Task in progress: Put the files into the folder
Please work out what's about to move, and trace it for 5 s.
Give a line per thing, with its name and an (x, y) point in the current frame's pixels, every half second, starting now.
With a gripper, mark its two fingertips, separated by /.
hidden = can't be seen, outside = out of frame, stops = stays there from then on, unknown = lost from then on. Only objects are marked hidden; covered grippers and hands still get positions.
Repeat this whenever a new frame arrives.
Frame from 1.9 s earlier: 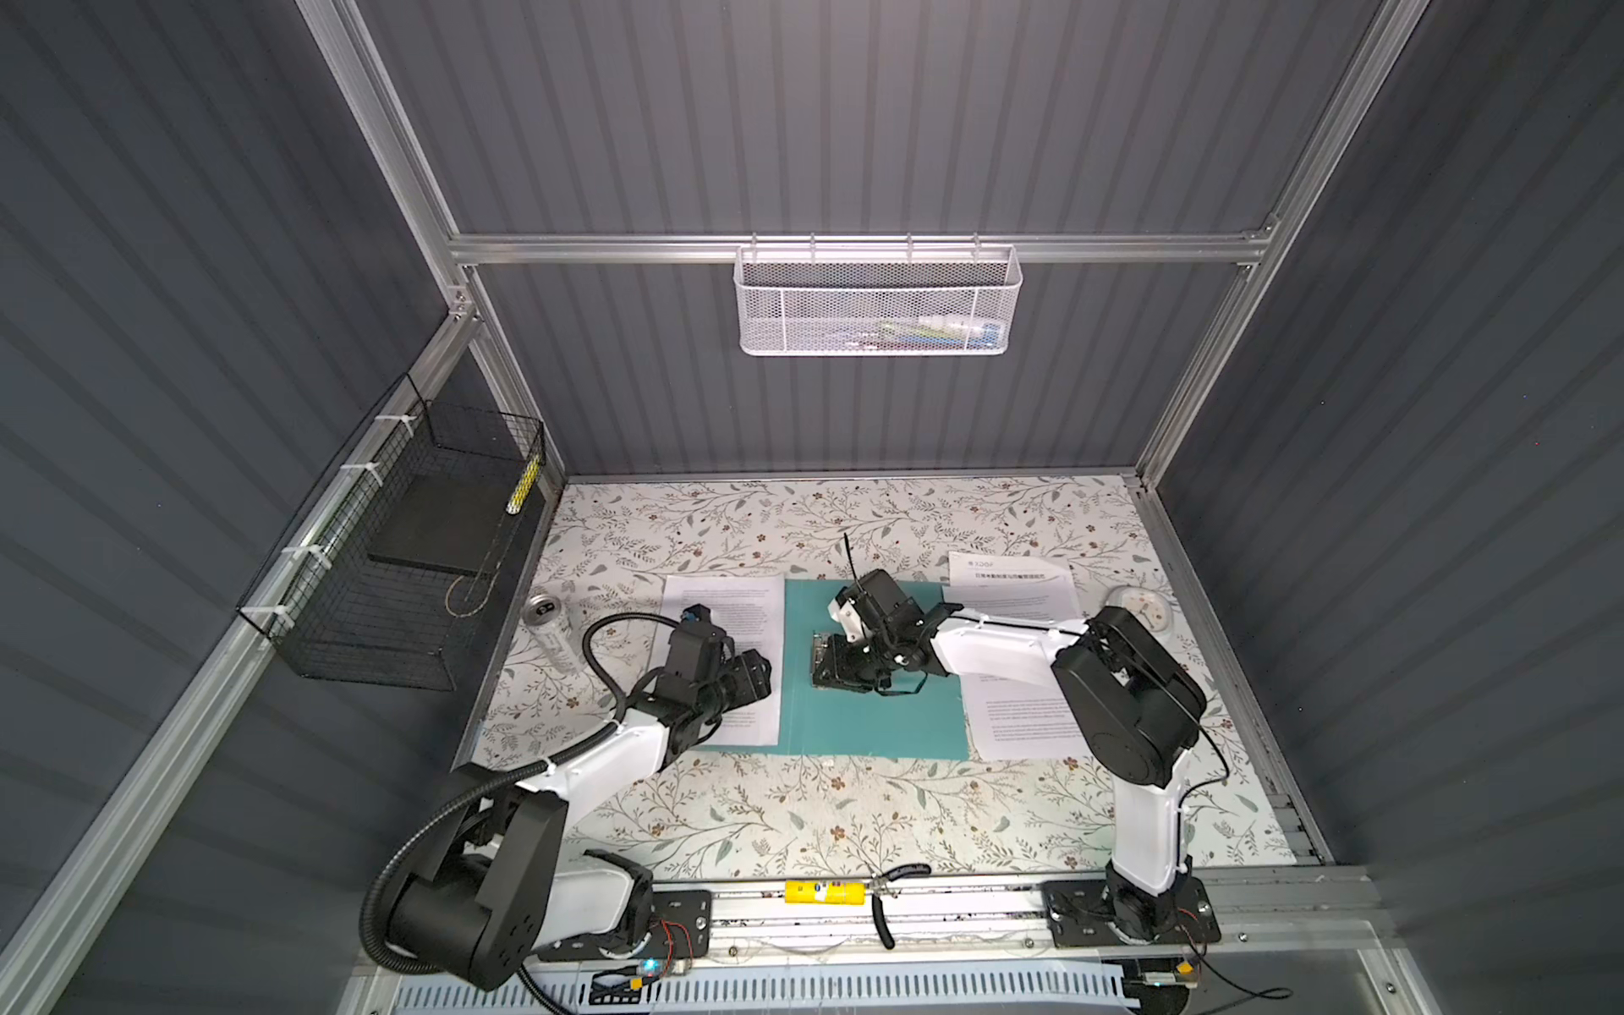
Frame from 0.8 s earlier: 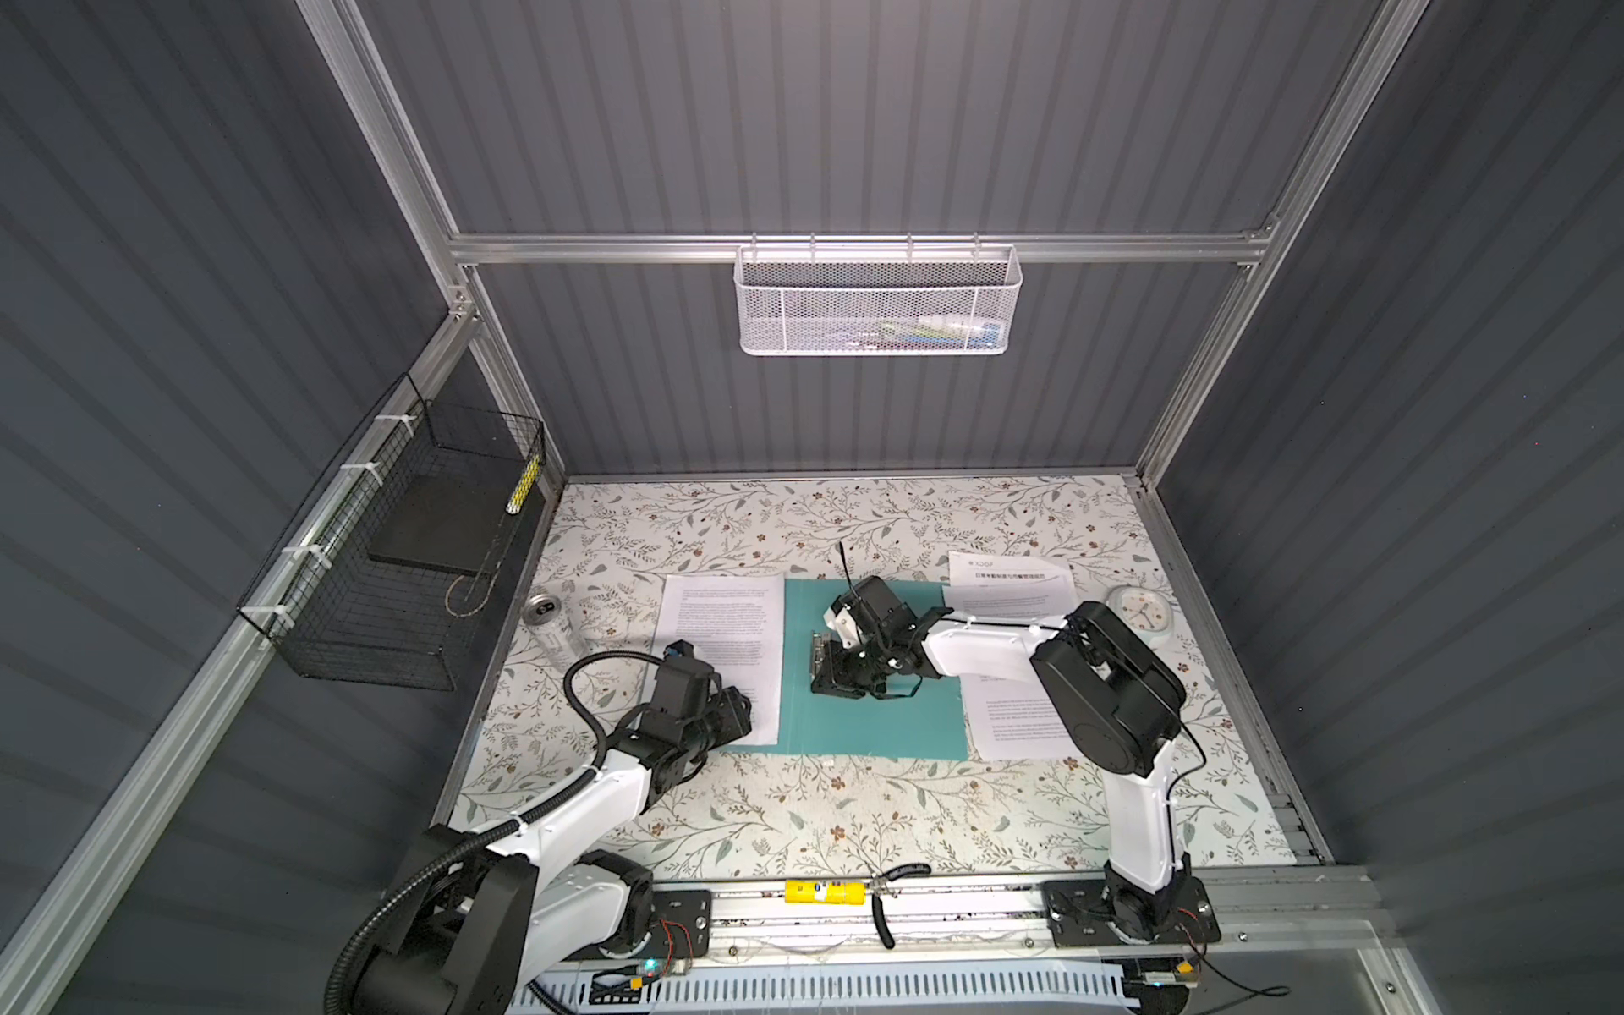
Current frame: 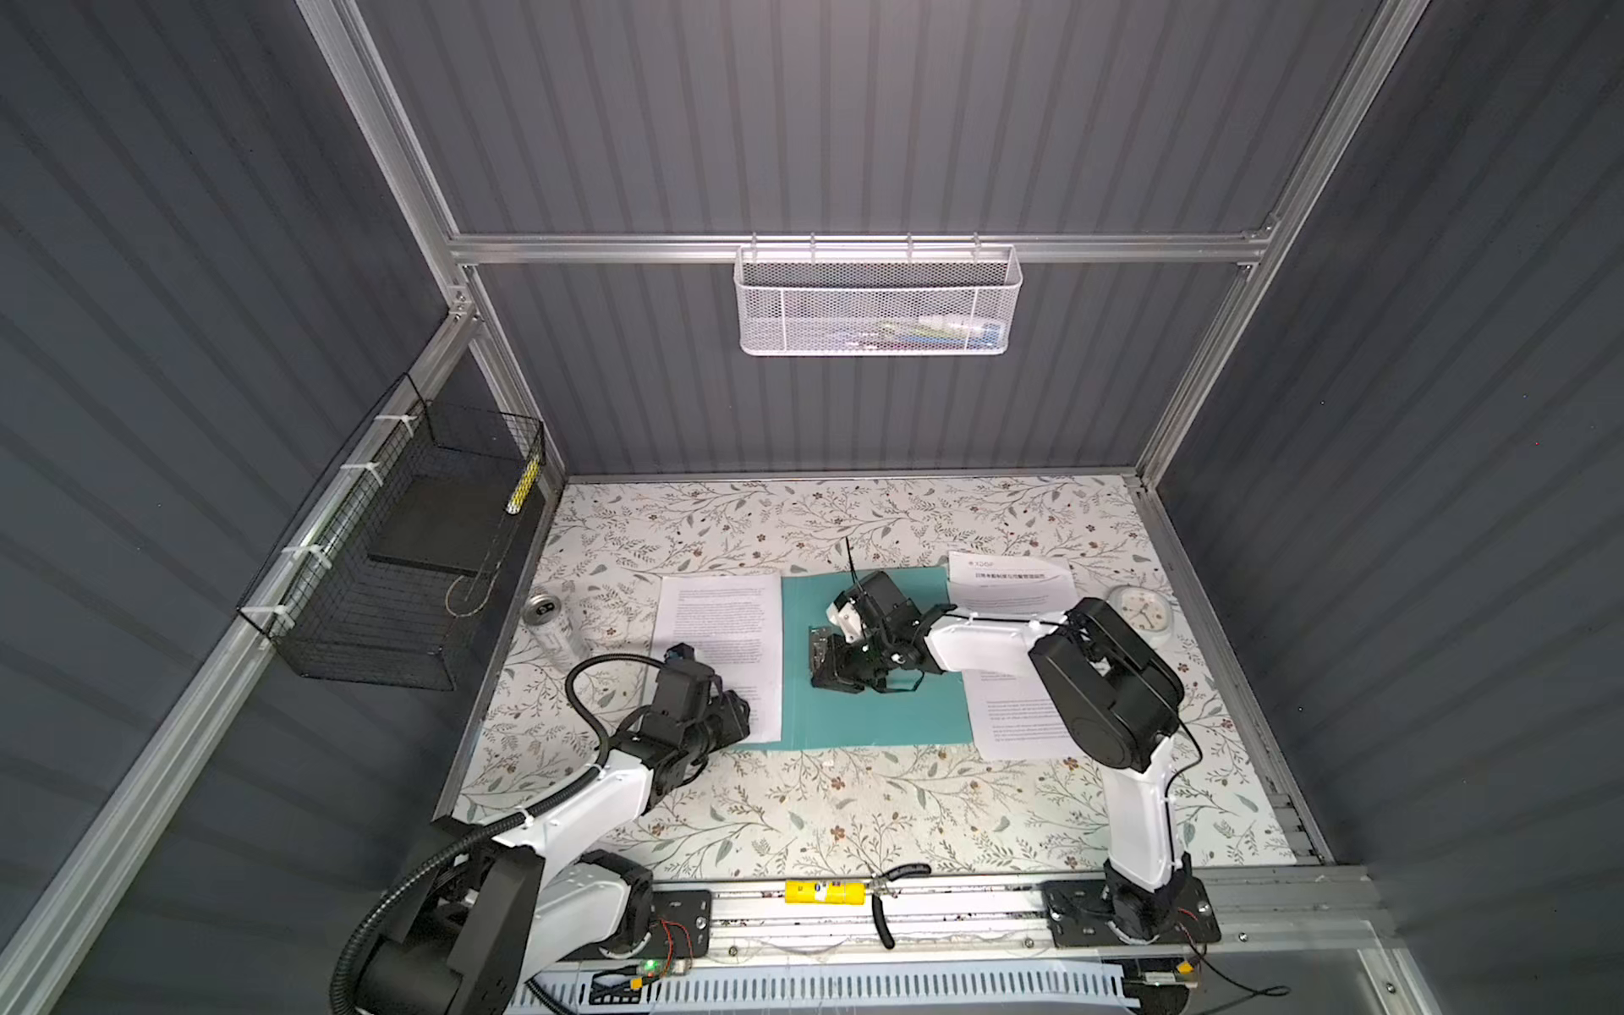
robot's left gripper: (722, 718)/(747, 708) (724, 714)/(747, 704) (725, 712)/(747, 702) (724, 711)/(747, 701) (723, 710)/(745, 700) (712, 710)/(742, 697) (724, 660)/(758, 647) stops
robot's right gripper: (812, 683)/(814, 683) (817, 684)/(818, 684) (819, 679)/(820, 680) (824, 673)/(825, 674) (831, 646)/(842, 652) (876, 632)/(891, 639) (1033, 572)/(1054, 580) (1069, 584)/(1096, 594) (1065, 601)/(1089, 610) (1059, 607)/(1081, 617) (1052, 617)/(1073, 627)

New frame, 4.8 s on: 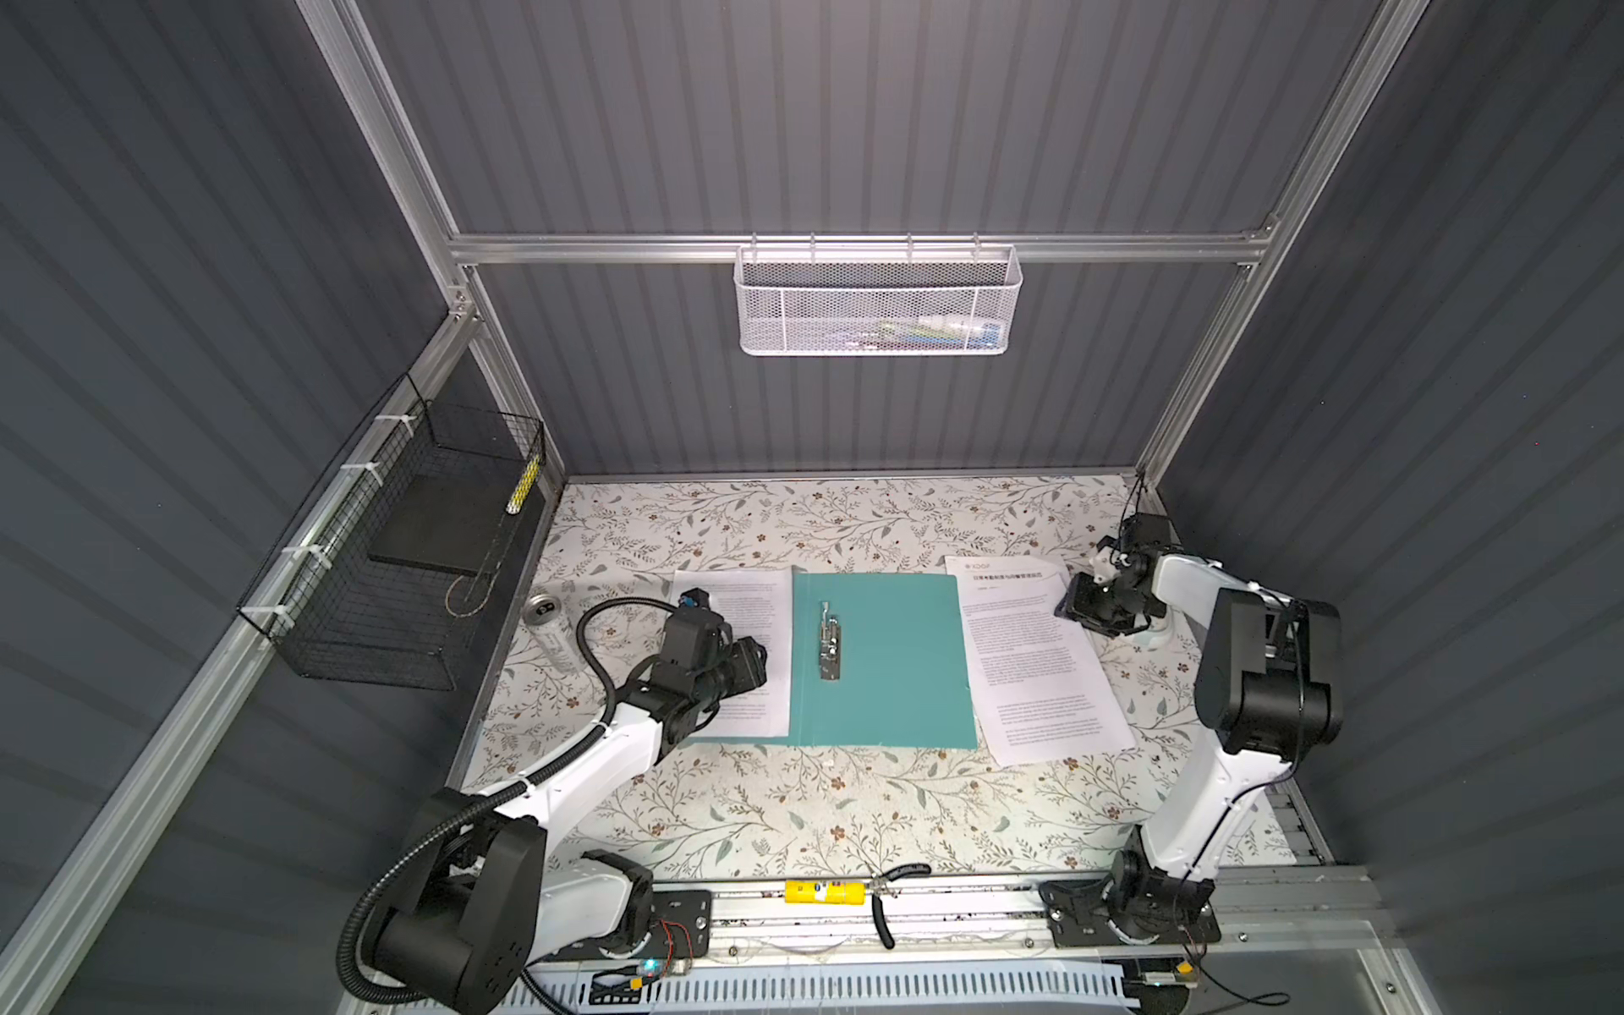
sheet with dense text: (1040, 665) (1039, 665) (1031, 660) (1022, 650) (989, 617) (925, 605) (895, 645) (901, 671) (896, 663) stops
robot's right gripper: (1055, 612)/(1076, 622) (1055, 622)/(1071, 629) (1064, 621)/(1065, 622) (1089, 604)/(1091, 605) (1020, 560)/(1021, 560) (960, 535)/(961, 536) (938, 618)/(939, 618) (943, 625)/(944, 625) (937, 602)/(937, 603) (931, 606)/(932, 606) (924, 597)/(940, 608)

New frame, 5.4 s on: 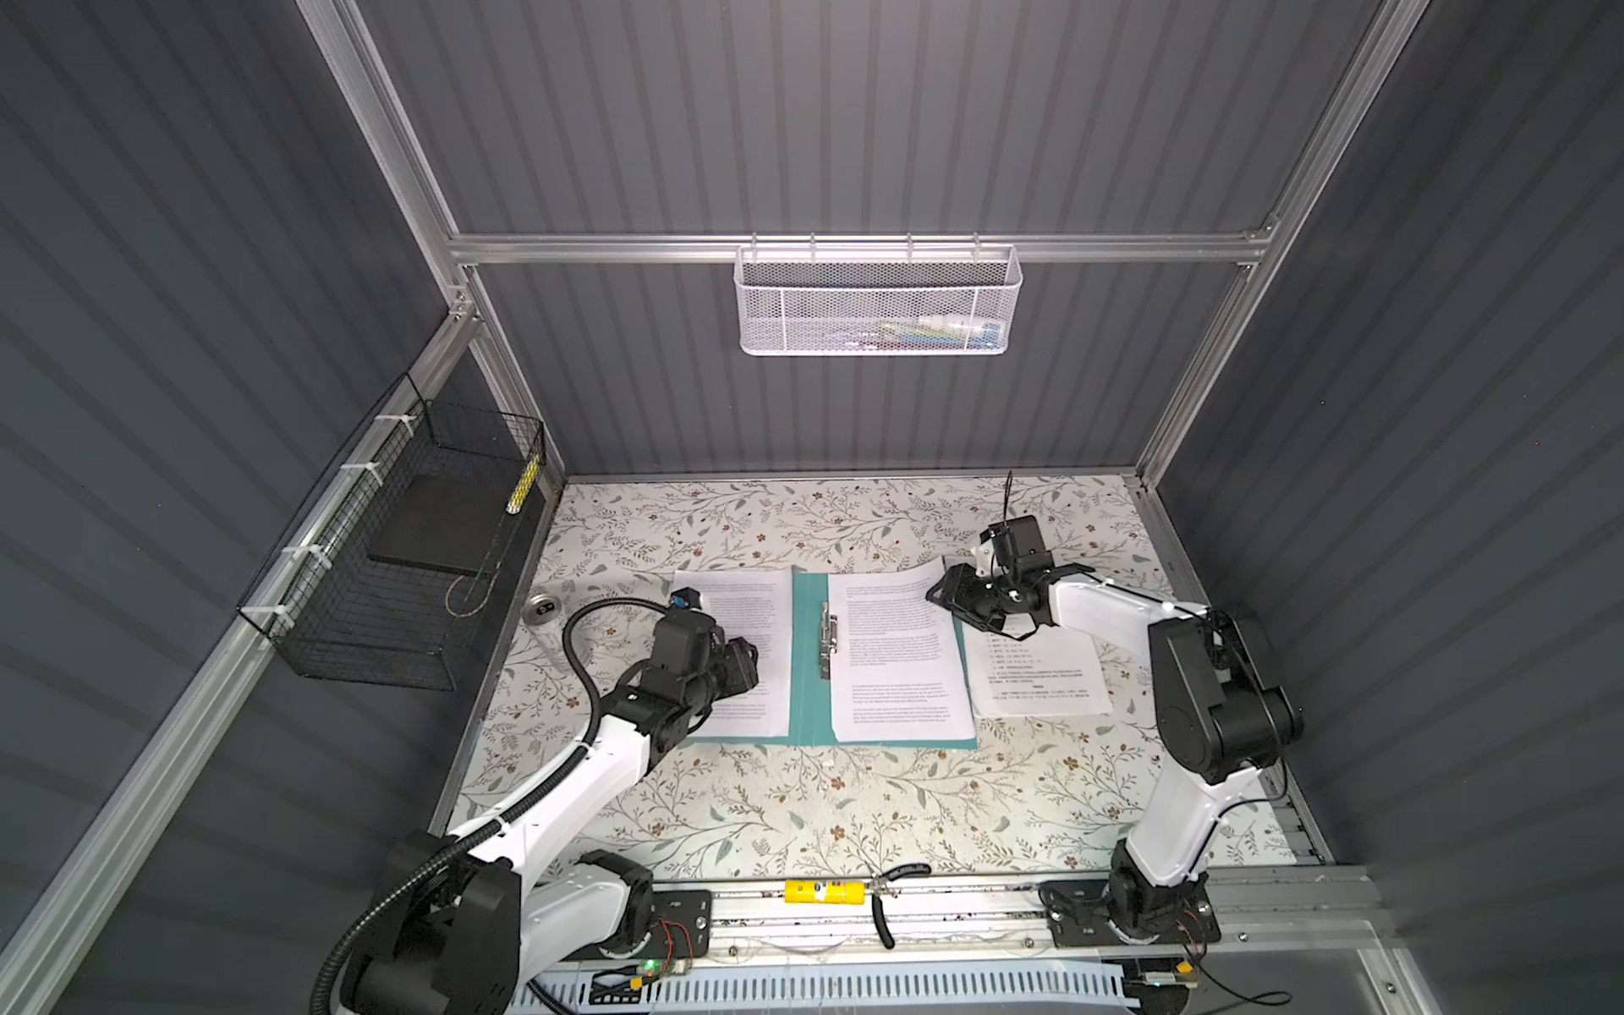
robot's left gripper: (721, 662)/(754, 652) (722, 661)/(755, 651) (723, 662)/(756, 652) (723, 663)/(756, 652) (724, 662)/(757, 652) (726, 664)/(760, 654) (737, 658)/(771, 650) (746, 648)/(780, 642) stops
robot's right gripper: (927, 596)/(948, 609) (928, 601)/(951, 615) (931, 619)/(952, 632) (938, 627)/(952, 635) (943, 636)/(951, 641) (971, 616)/(994, 626) (1073, 593)/(1100, 609) (1073, 647)/(1101, 664) (1080, 645)/(1105, 663) (1073, 642)/(1092, 656) (1066, 640)/(1079, 651)

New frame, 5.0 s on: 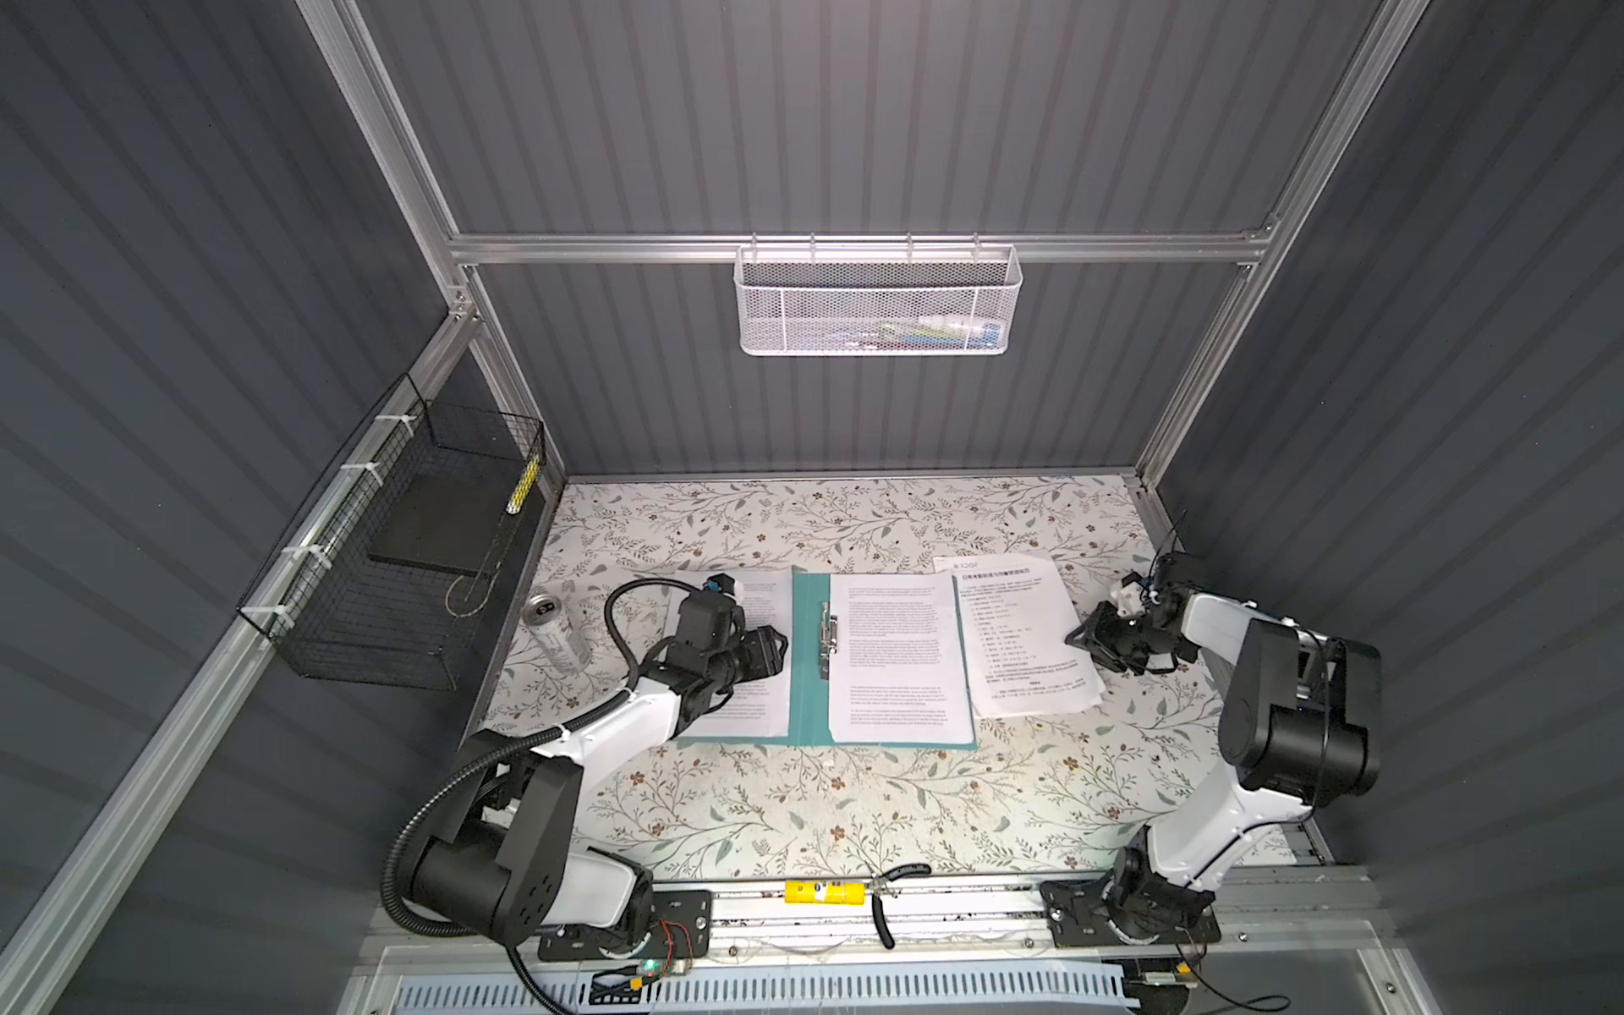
sheet with bold heading: (1020, 634) (1020, 634) (1020, 634) (1013, 631) (1022, 621) (1044, 581) (1045, 550) (1012, 582) (1035, 635) stops
robot's right gripper: (1066, 640)/(1079, 651) (1068, 649)/(1087, 664) (1068, 645)/(1083, 658) (1062, 645)/(1071, 653) (1081, 627)/(1082, 628) (1112, 554)/(1113, 555) (1035, 534)/(1036, 534) (1021, 555)/(1022, 556) (1065, 638)/(1085, 653) (1103, 628)/(1132, 657) (1098, 631)/(1117, 651)

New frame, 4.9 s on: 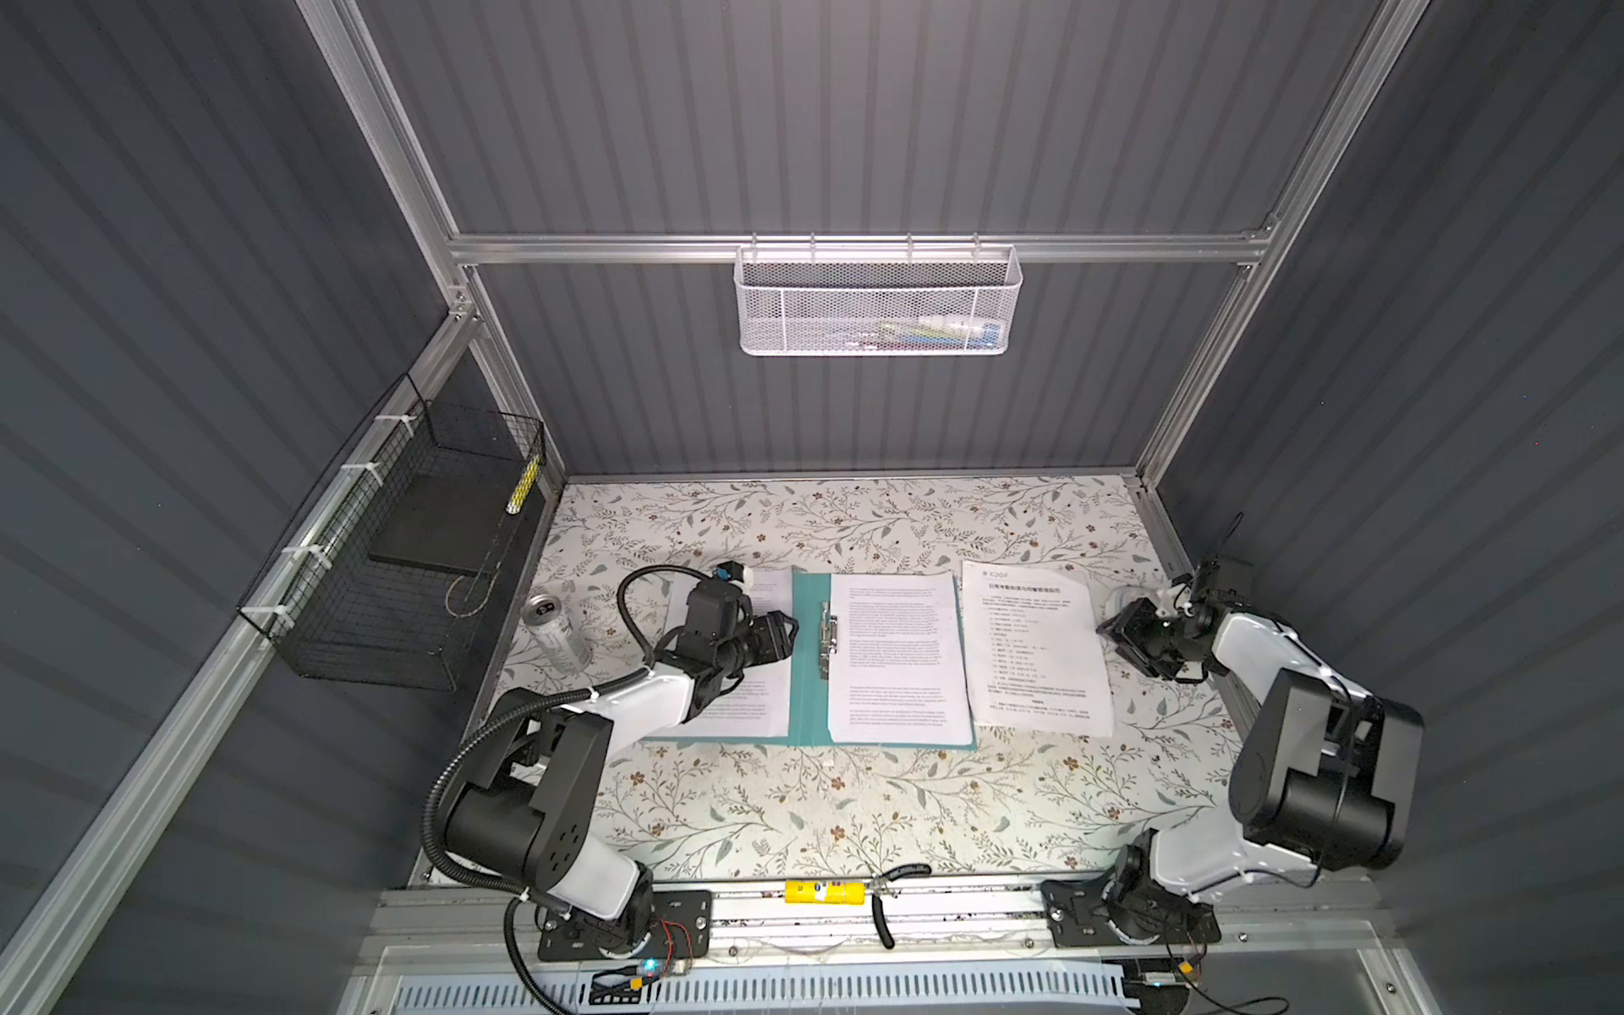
sheet with bold heading: (1035, 647) (1035, 647) (1033, 645) (1031, 645) (1050, 615) (1056, 589) (1028, 577) (961, 579) (910, 605) (903, 635) (900, 645)
robot's left gripper: (765, 631)/(797, 624) (771, 631)/(801, 625) (773, 631)/(803, 625) (774, 633)/(803, 626) (775, 627)/(805, 621) (775, 606)/(806, 599) (761, 605)/(796, 597) (749, 598)/(785, 591) (747, 602)/(784, 595) (747, 616)/(783, 611) (746, 626)/(782, 620)
robot's right gripper: (1098, 629)/(1116, 649) (1090, 644)/(1108, 663) (1077, 643)/(1090, 657) (1076, 646)/(1081, 652) (1094, 621)/(1096, 622) (1101, 577)/(1102, 578) (1048, 554)/(1049, 554) (983, 557)/(984, 558) (918, 557)/(918, 558) (950, 650)/(951, 651) (941, 647)/(941, 648)

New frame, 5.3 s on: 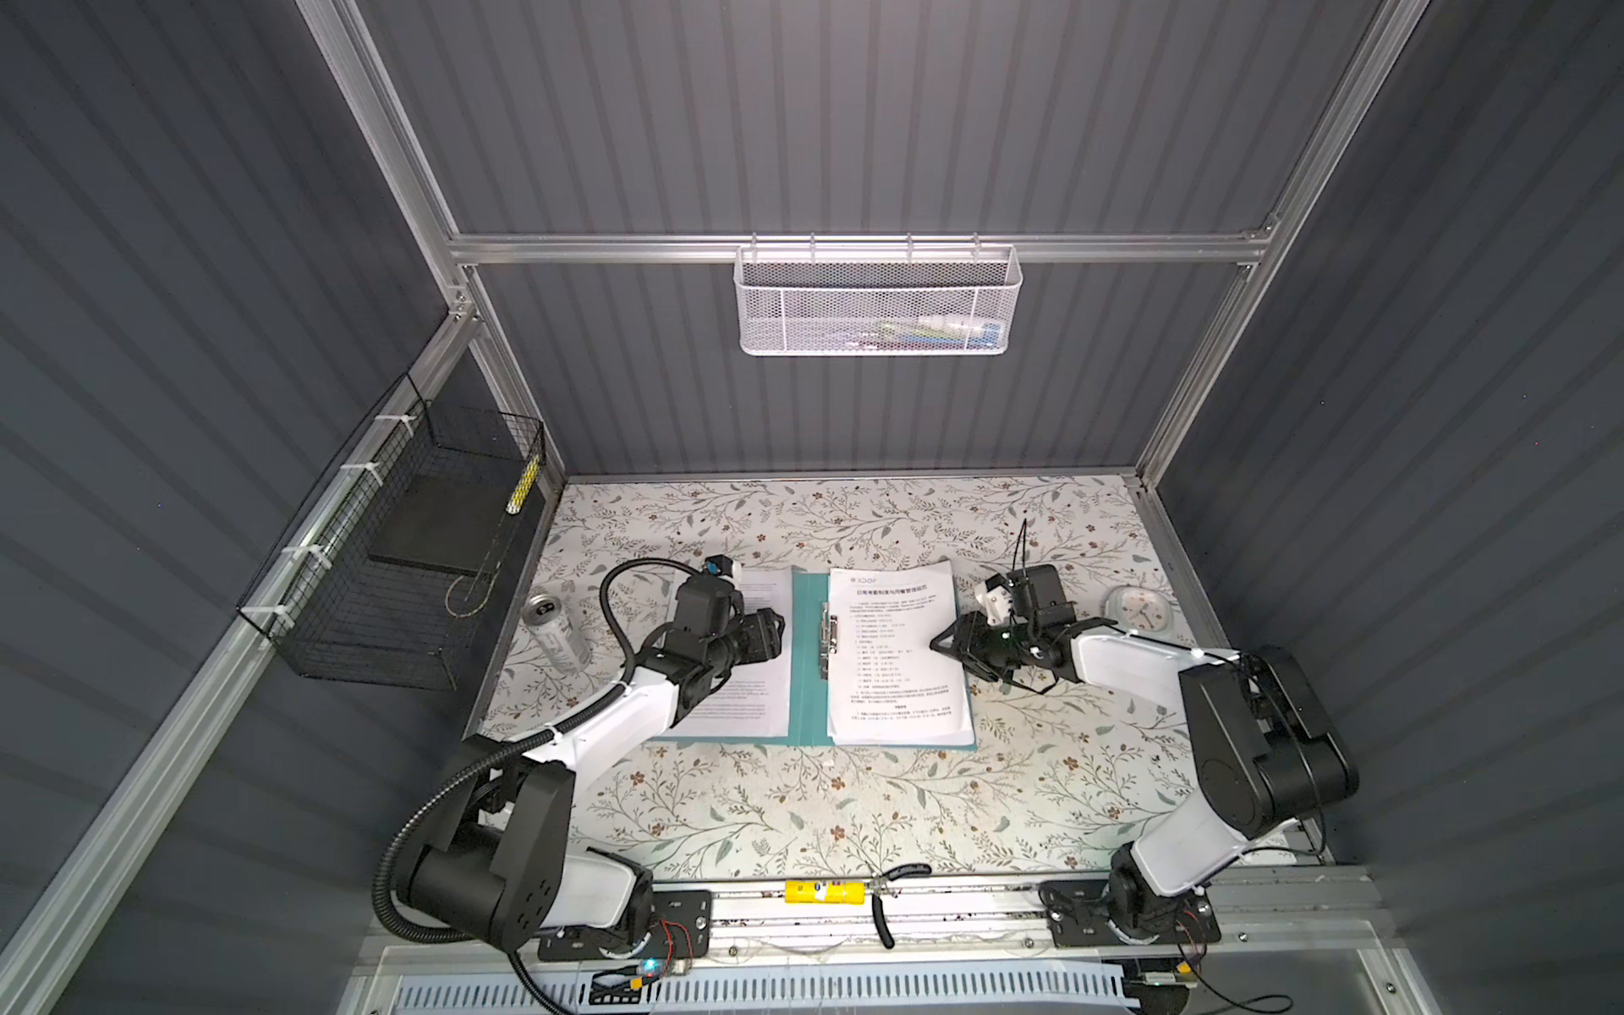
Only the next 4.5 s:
robot's left gripper: (745, 627)/(781, 622) (745, 612)/(781, 606) (747, 582)/(784, 576) (756, 575)/(793, 570) (755, 591)/(792, 588) (789, 577)/(820, 577) (806, 594)/(834, 594) (817, 597)/(843, 598) (823, 602)/(847, 602) (833, 595)/(854, 595)
robot's right gripper: (931, 645)/(948, 658) (967, 646)/(995, 659) (979, 628)/(1003, 638) (966, 635)/(989, 644) (947, 621)/(971, 630) (934, 621)/(955, 630) stops

